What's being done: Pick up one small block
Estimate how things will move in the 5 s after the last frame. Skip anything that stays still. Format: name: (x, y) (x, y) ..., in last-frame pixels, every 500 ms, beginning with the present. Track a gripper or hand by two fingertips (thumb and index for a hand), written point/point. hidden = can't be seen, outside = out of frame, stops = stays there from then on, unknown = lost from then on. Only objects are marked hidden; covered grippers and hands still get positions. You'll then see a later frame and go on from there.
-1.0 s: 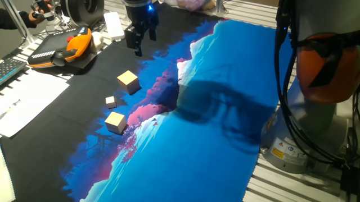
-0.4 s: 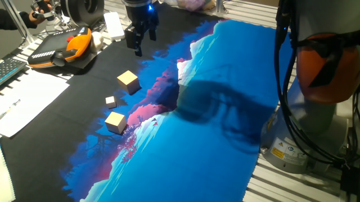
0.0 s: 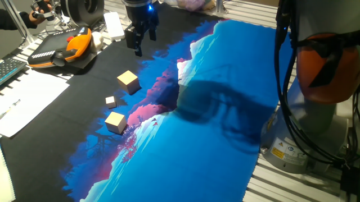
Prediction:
black two-finger gripper: (139, 55)/(153, 39) (140, 55)/(153, 41) (144, 54)/(151, 46) (147, 51)/(148, 46) (147, 51)/(148, 45) (147, 51)/(148, 45) (147, 51)/(147, 44) (147, 51)/(148, 44) (136, 59)/(143, 52) (128, 66)/(139, 57) (121, 72)/(135, 61)
human hand: (44, 18)/(51, 7) (44, 18)/(51, 7) (44, 18)/(51, 7) (43, 17)/(50, 7) (43, 17)/(50, 7) (41, 15)/(47, 6) (28, 4)/(31, 1) outside outside outside (19, 5)/(27, 2)

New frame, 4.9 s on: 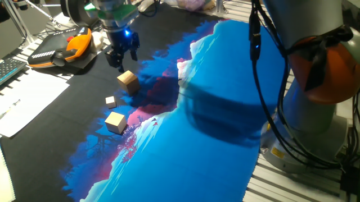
larger wooden cube: (129, 82) (129, 82) (129, 82) (129, 82) (129, 82) (129, 82) (129, 82) (130, 81) (138, 72) (147, 63) (150, 60)
black two-finger gripper: (121, 71)/(135, 60) (121, 77)/(134, 65) (122, 81)/(135, 69) (122, 83)/(135, 71) (122, 84)/(135, 72) (121, 85)/(135, 73) (122, 86)/(135, 75) (124, 84)/(134, 73) (134, 74)/(143, 63) (143, 64)/(152, 54) (146, 61)/(155, 51)

